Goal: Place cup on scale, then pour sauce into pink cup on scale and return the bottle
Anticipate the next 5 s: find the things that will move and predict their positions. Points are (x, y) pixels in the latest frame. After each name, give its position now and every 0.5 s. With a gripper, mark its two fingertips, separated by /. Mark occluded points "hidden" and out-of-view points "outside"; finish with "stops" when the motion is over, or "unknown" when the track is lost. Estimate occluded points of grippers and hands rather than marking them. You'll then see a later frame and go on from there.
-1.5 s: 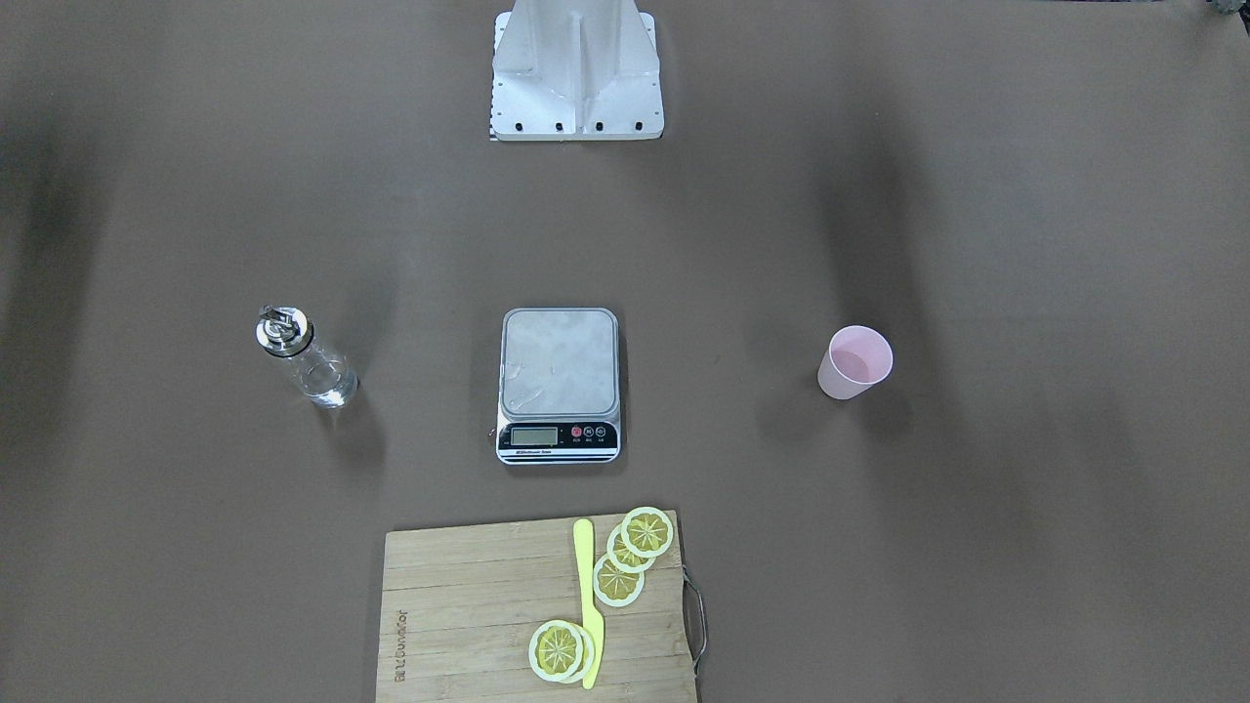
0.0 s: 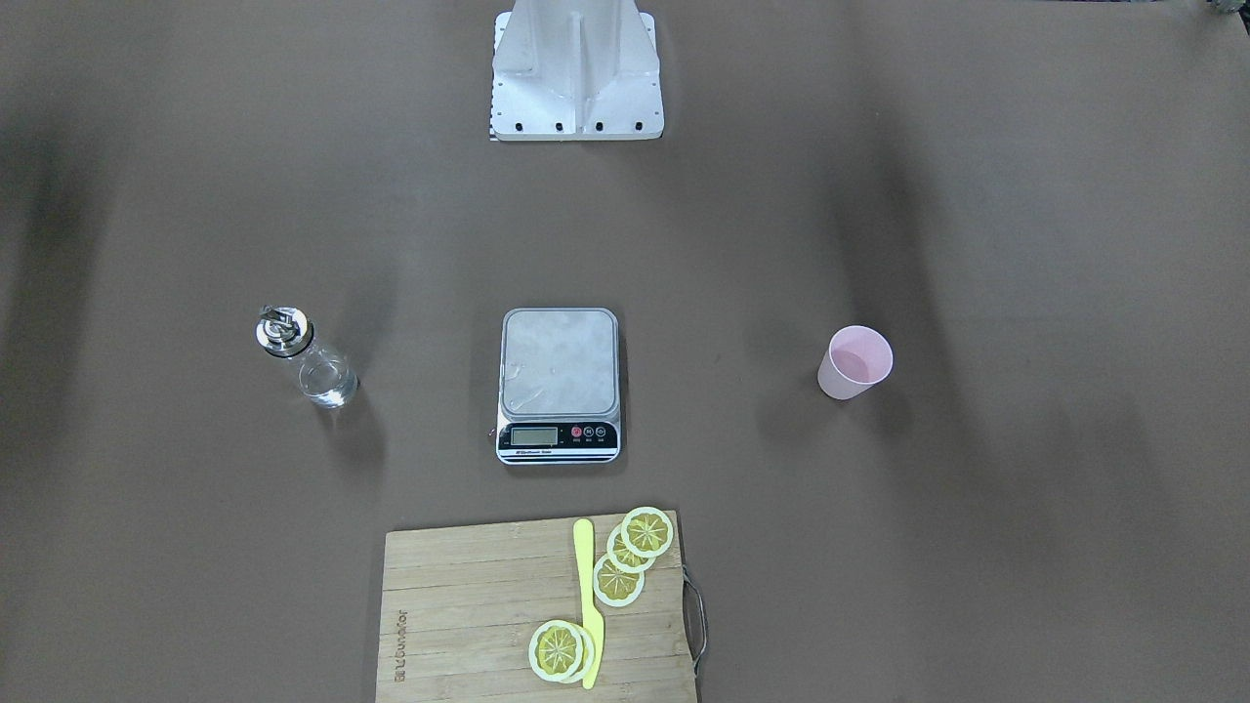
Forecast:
robot's left gripper: outside outside outside outside outside outside/(1204, 195) (1102, 254)/(1030, 266) (983, 315)/(918, 328) (934, 331)/(869, 344) (924, 355)/(861, 368) (908, 364)/(864, 372)

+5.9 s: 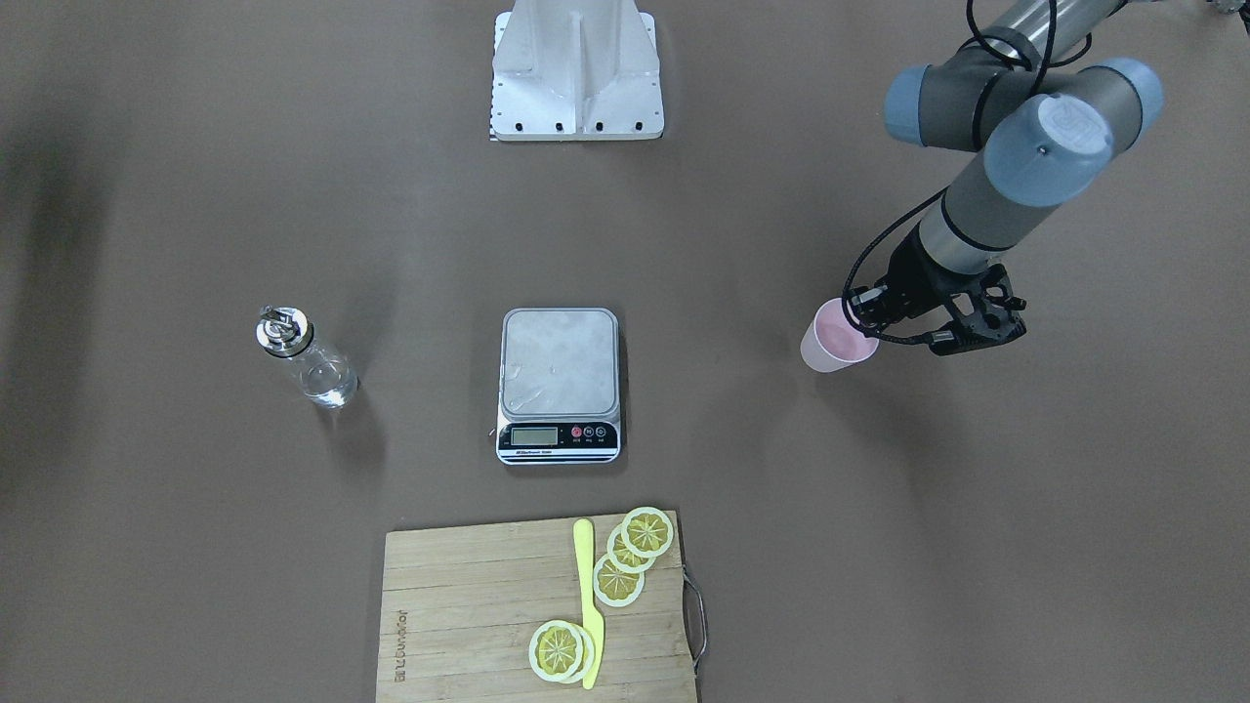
pink plastic cup: (838, 336) (748, 337) (658, 337) (568, 338) (556, 336) stops
robot's left gripper: (867, 331)/(866, 331) (806, 302)/(804, 303) (679, 296)/(677, 297) (598, 325)/(596, 325) (581, 322)/(580, 323) (579, 322)/(576, 323) (601, 313)/(556, 327) (640, 303)/(571, 321) (719, 315)/(650, 331) (817, 335)/(744, 348) (1004, 365)/(919, 371)
robot's right gripper: outside outside outside outside outside outside outside (152, 144)/(72, 178) (242, 180)/(159, 208) (268, 218)/(183, 237) (282, 258)/(202, 279)

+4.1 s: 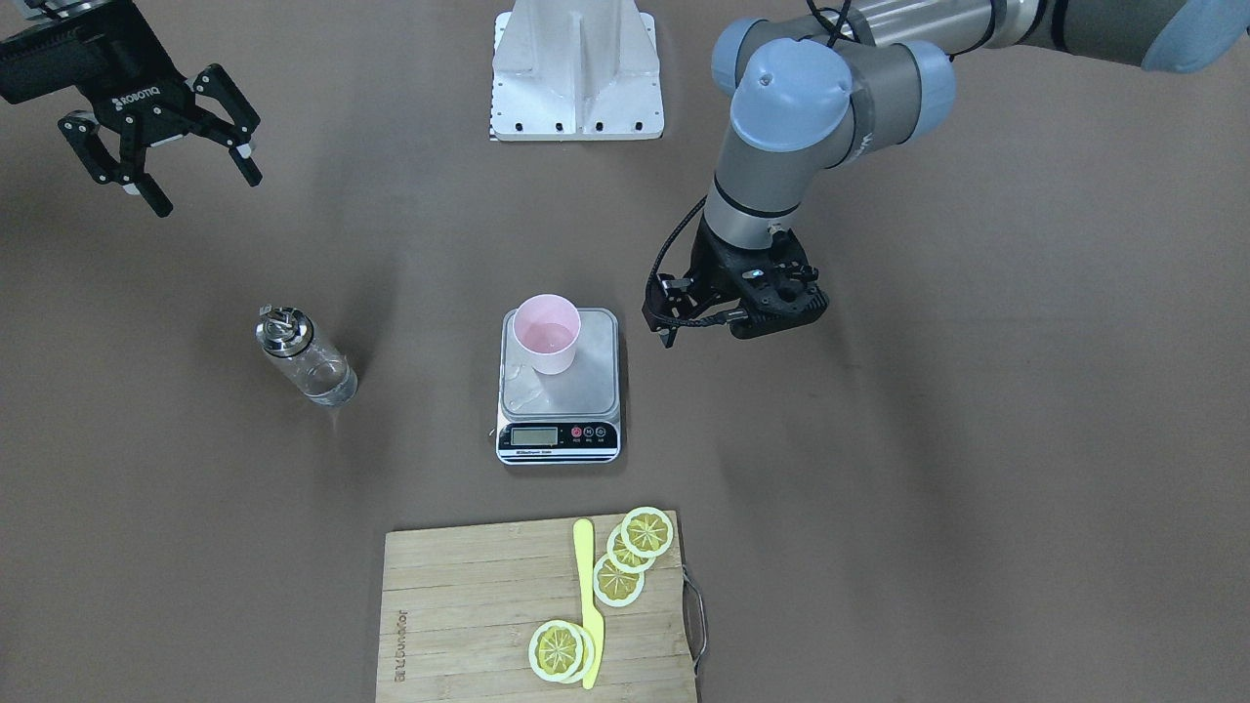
clear glass bottle with metal spout: (309, 359) (309, 359) (309, 359) (309, 359) (309, 359) (309, 359) (309, 359) (308, 359) (305, 362) (300, 363) (282, 361)
robot's left gripper: (739, 323)/(669, 339) (868, 342)/(793, 353) (1060, 367)/(971, 370) (1161, 343)/(1067, 348) stops
robot's right gripper: (254, 185)/(172, 212) (271, 228)/(186, 246) (286, 269)/(208, 291) (315, 290)/(240, 314) (330, 318)/(259, 343) (340, 328)/(269, 355) (341, 342)/(277, 365) (344, 346)/(278, 369) (340, 351)/(281, 372) (326, 361)/(271, 380) (309, 369)/(246, 387)

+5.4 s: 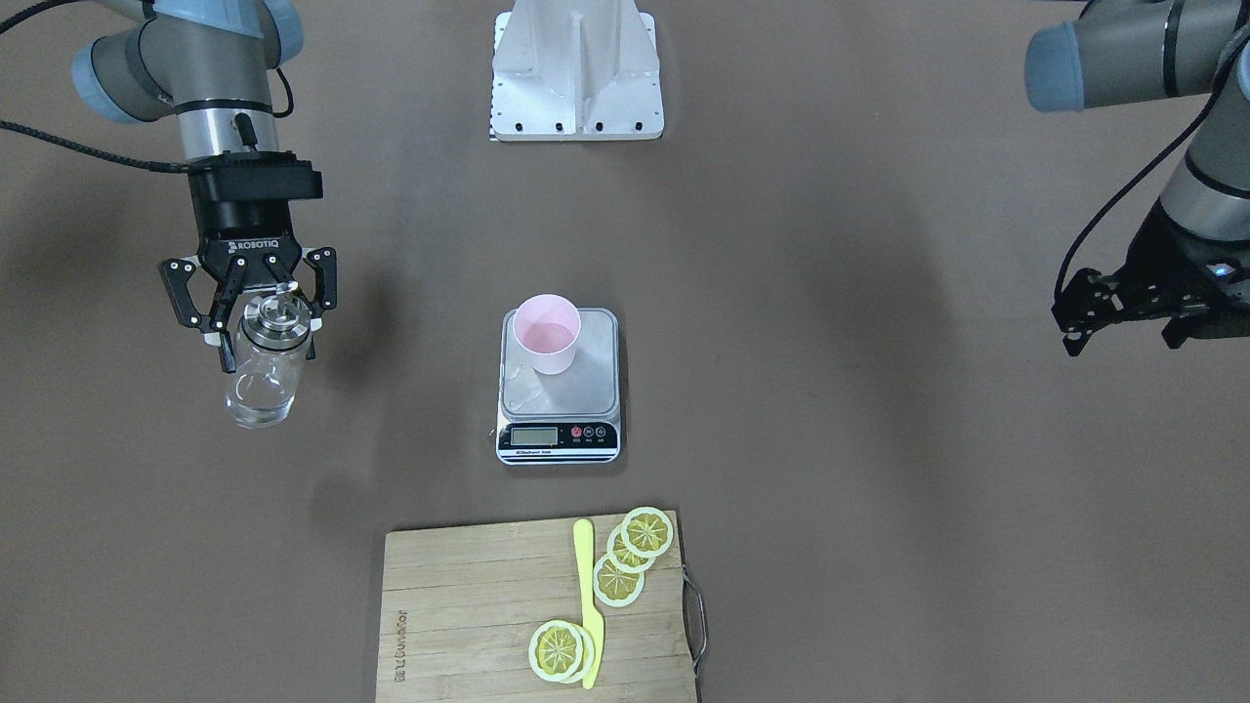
clear glass bottle with metal spout: (268, 359) (311, 342) (353, 327) (370, 337) (388, 348) (395, 350) (400, 351) (402, 351) (379, 351) (356, 351) (333, 352)
robot's left gripper: (1165, 344)/(1072, 350) (1169, 343)/(1077, 349) (1176, 342)/(1084, 348) (1197, 339)/(1106, 347) outside/(1172, 340) outside/(1196, 334) outside/(1198, 335) outside/(1199, 335) outside/(1202, 336) outside/(1205, 335) outside/(1212, 332)
robot's right gripper: (304, 361)/(234, 373) (362, 338)/(305, 340) (376, 326)/(340, 323) (378, 331)/(361, 328) (403, 349)/(396, 348) (400, 355)/(401, 355) (396, 354)/(403, 354) (417, 354)/(414, 353) (446, 356)/(416, 357) (422, 352)/(370, 361) (365, 353)/(301, 367)

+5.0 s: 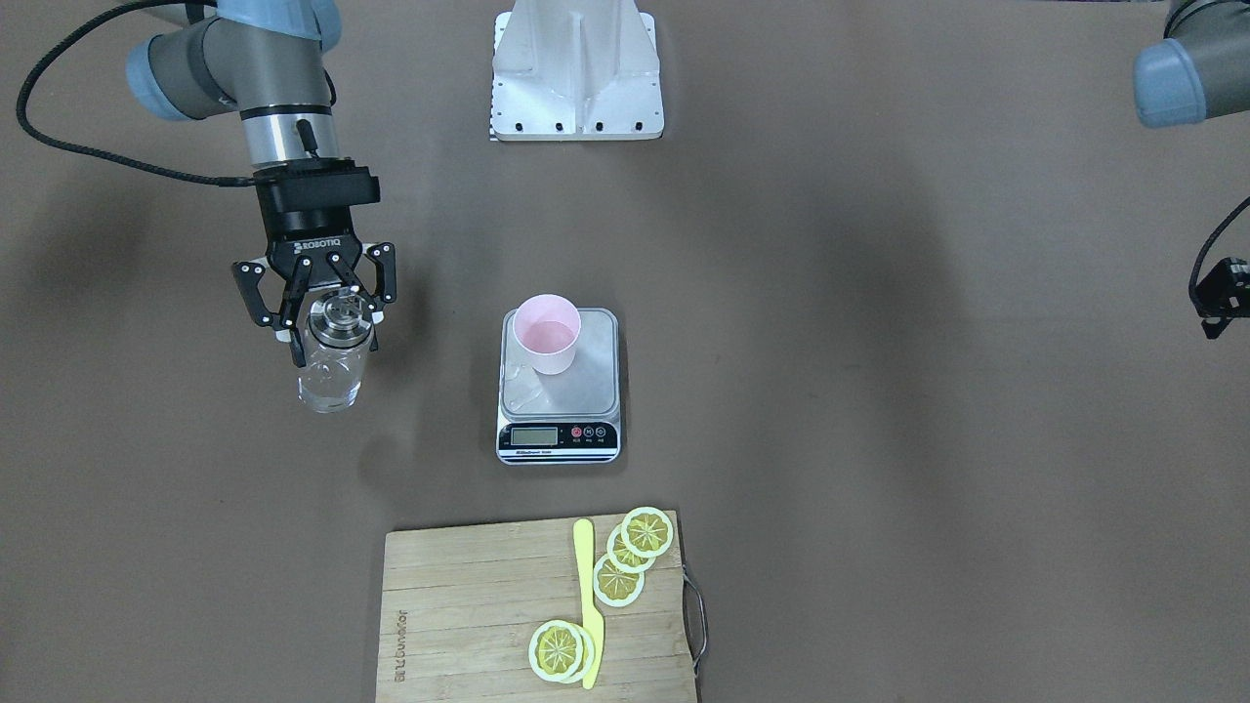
clear glass bottle with metal spout: (334, 351) (321, 373) (309, 394) (300, 410) (305, 410) stops
robot's left gripper: outside/(1212, 333) outside/(1216, 331) outside/(1214, 331) outside/(1214, 331) outside/(1215, 331) outside/(1216, 331) outside/(1216, 331) outside/(1216, 327) outside/(1216, 325) outside outside
robot's right gripper: (368, 352)/(304, 366) (338, 375)/(274, 391) (330, 394)/(270, 408) (328, 412)/(271, 427) (331, 413)/(273, 428) (337, 410)/(275, 427) (338, 395)/(256, 417) (318, 323)/(234, 347) (264, 259)/(162, 283) (39, 312)/outside outside

